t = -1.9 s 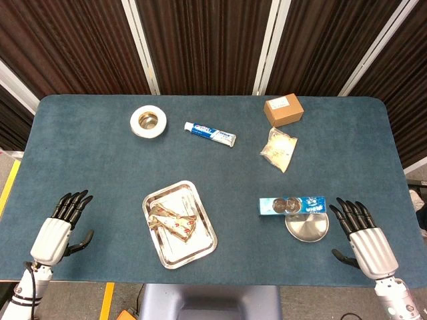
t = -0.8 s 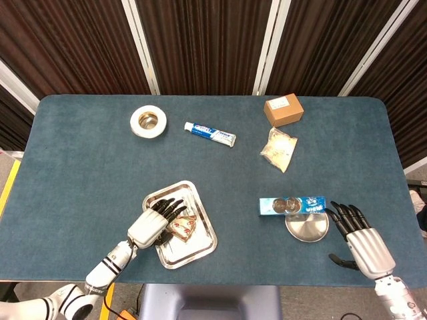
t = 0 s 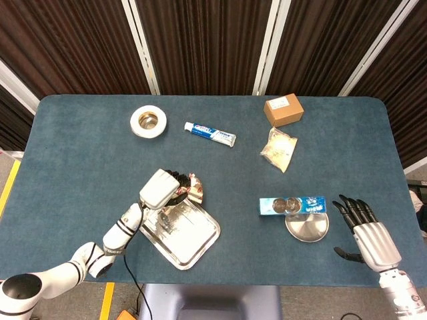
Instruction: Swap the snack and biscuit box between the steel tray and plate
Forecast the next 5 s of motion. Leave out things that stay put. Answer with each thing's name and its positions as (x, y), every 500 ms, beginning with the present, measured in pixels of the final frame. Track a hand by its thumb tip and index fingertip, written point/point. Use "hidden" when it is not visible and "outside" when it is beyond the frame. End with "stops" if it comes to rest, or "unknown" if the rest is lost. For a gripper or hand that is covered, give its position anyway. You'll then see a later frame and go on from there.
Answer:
gold foil snack packet: (183, 189) (199, 166) (198, 169) (197, 170) (197, 170) (197, 170) (197, 170) (197, 170) (197, 170) (197, 170) (195, 172)
blue biscuit box: (292, 205) (292, 205) (292, 205) (292, 205) (290, 204) (258, 240) (244, 259) (248, 262) stops
left robot hand: (187, 194)/(189, 184) (204, 169)/(212, 155) (184, 180)/(196, 153) (127, 205)/(134, 175) (108, 210)/(112, 179) (106, 212)/(111, 180) (104, 212)/(110, 181) (101, 212)/(106, 180) (97, 210)/(100, 178) (89, 206)/(92, 174) (87, 207)/(89, 174)
right robot hand: (335, 249)/(333, 202) (338, 239)/(338, 193) (320, 240)/(317, 195) (300, 223)/(291, 183) (292, 215)/(287, 186) (265, 246)/(254, 222) (248, 261)/(233, 239) (256, 246)/(239, 213) (247, 204)/(235, 164) (210, 190)/(202, 156) (201, 184)/(193, 157)

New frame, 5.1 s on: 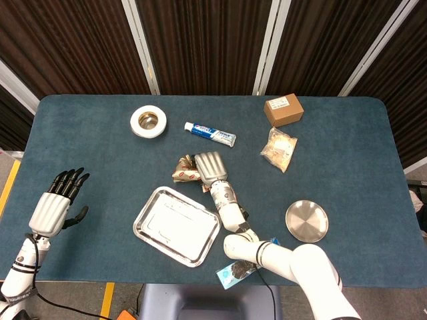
gold foil snack packet: (194, 173) (254, 179) (297, 207) (309, 216) stops
left robot hand: (87, 207)/(89, 175) (100, 210)/(105, 178) (116, 215)/(124, 185) (126, 222)/(135, 192) (143, 241)/(153, 209) (189, 264)/(207, 232) (232, 270)/(253, 237) (248, 278)/(273, 242) (261, 281)/(282, 245) (257, 276)/(279, 246) (251, 270)/(273, 245)
right robot hand: (201, 183)/(193, 158) (260, 190)/(255, 165) (302, 218)/(297, 193) (311, 231)/(304, 197) (308, 235)/(303, 190) (330, 231)/(329, 187) (340, 227)/(348, 179) (343, 225)/(351, 177) (345, 223)/(354, 174) stops

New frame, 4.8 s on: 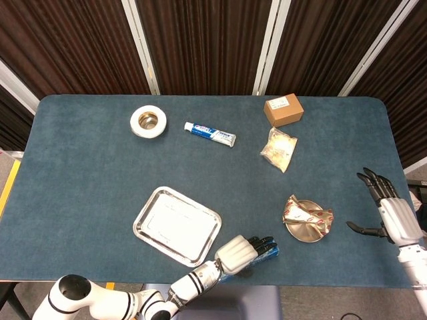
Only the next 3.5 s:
blue biscuit box: (246, 261) (239, 259) (224, 243) (195, 221) (179, 223) (179, 226) stops
left robot hand: (252, 272)/(276, 245) (249, 267)/(269, 245) (237, 249)/(253, 231) (210, 225)/(224, 209) (191, 225)/(208, 205) (171, 222)/(187, 193) (111, 220)/(115, 188) (61, 233)/(56, 199)
right robot hand: (347, 223)/(357, 174) (345, 224)/(354, 176) (343, 227)/(351, 179) (338, 233)/(343, 184) (331, 239)/(334, 190) (330, 241)/(332, 194) (333, 244)/(333, 197) (331, 249)/(330, 203)

